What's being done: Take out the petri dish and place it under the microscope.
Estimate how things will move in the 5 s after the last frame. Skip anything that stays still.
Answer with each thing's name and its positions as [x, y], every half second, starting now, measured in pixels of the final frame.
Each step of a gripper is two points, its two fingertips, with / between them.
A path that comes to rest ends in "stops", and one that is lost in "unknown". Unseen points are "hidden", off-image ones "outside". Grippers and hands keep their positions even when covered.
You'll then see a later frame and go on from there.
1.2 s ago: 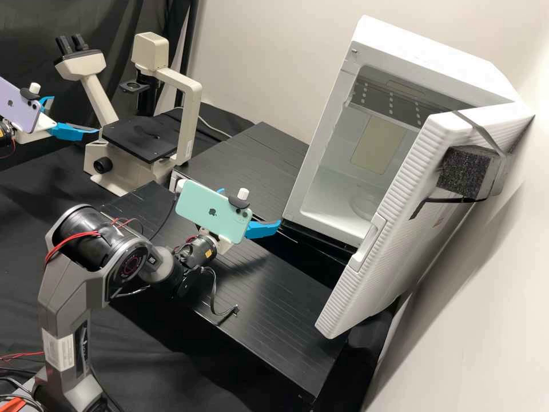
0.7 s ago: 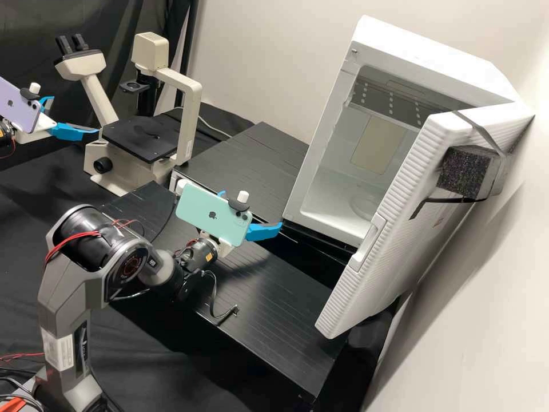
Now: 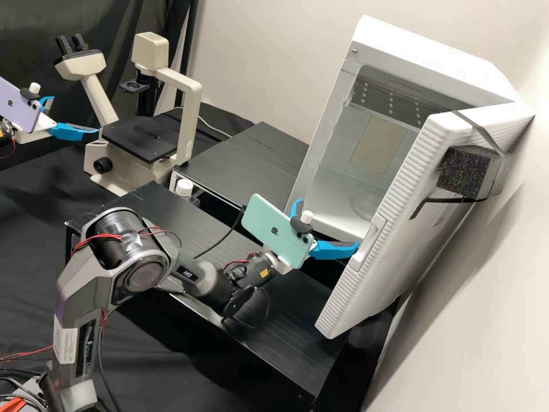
clear petri dish: [371, 204] [371, 204] [371, 204] [371, 204] [371, 204] [371, 204] [371, 204] [371, 204] [367, 204] [355, 208] [324, 213]
robot's right gripper: [354, 247]/[302, 204] [381, 225]/[329, 186] [395, 225]/[343, 190] [393, 227]/[342, 195] [392, 226]/[342, 194] [383, 222]/[350, 200] [383, 222]/[350, 201] [381, 222]/[349, 200] [381, 222]/[349, 200] [375, 222]/[341, 198] [344, 232]/[310, 203]

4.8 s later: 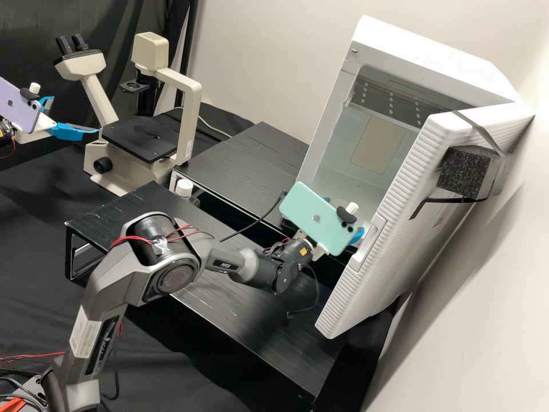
clear petri dish: [344, 214] [294, 212] [219, 161] [173, 133] [160, 126] [151, 123] [144, 126] [149, 128] stops
robot's right gripper: [365, 230]/[332, 202] [314, 227]/[278, 199] [236, 162]/[192, 148] [194, 134]/[149, 125] [186, 132]/[144, 123] [178, 123]/[138, 115] [165, 130]/[127, 126] [172, 133]/[136, 127] [178, 137]/[124, 127] [177, 138]/[124, 128] [181, 133]/[124, 123]

